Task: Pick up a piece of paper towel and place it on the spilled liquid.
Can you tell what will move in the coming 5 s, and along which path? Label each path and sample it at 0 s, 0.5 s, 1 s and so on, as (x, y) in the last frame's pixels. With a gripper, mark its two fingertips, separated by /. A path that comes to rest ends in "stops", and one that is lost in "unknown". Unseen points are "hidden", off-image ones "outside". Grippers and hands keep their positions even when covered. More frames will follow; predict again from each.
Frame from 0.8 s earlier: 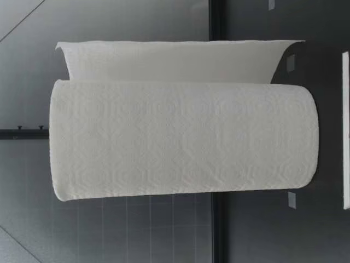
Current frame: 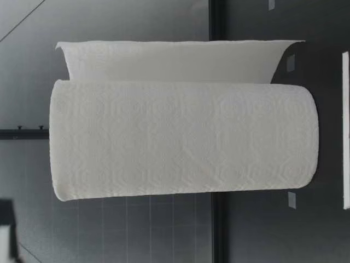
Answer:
white paper towel sheet: (173, 69) (173, 69) (173, 69) (173, 69) (173, 69) (171, 69) (202, 47) (232, 25) (224, 3) (232, 3) (230, 6)
white paper towel roll: (182, 138) (182, 138) (182, 140) (182, 141) (182, 141) (182, 142) (181, 142) (181, 142) (181, 142) (179, 147) (181, 136)
left gripper: (2, 200)/(10, 200) (33, 180)/(41, 183) (53, 170)/(59, 174) (54, 172)/(60, 175) (54, 172)/(60, 176) (55, 173)/(61, 177) (56, 173)/(63, 177) (57, 174)/(64, 178) (57, 173)/(64, 177) (56, 184)/(63, 187) (43, 182)/(50, 184)
right gripper: outside outside (106, 26)/(116, 25) (96, 62)/(106, 61) (111, 76)/(120, 74) (108, 59)/(115, 58) outside outside outside outside outside

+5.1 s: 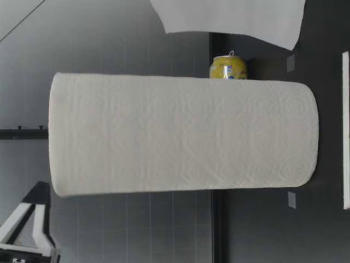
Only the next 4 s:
white paper towel sheet: (230, 7) (232, 12) (235, 19) (242, 19) (249, 20) stops
left gripper: (40, 182)/(48, 184) (7, 212)/(16, 212) (0, 231)/(3, 230) (0, 234)/(2, 233) (0, 237)/(0, 236) (0, 242)/(1, 241) (0, 247)/(3, 246) outside outside
right gripper: outside (197, 0)/(202, 0) (205, 10)/(210, 7) (207, 16)/(213, 12) (210, 23)/(217, 18) (161, 38)/(168, 34) (111, 51)/(118, 49) outside outside

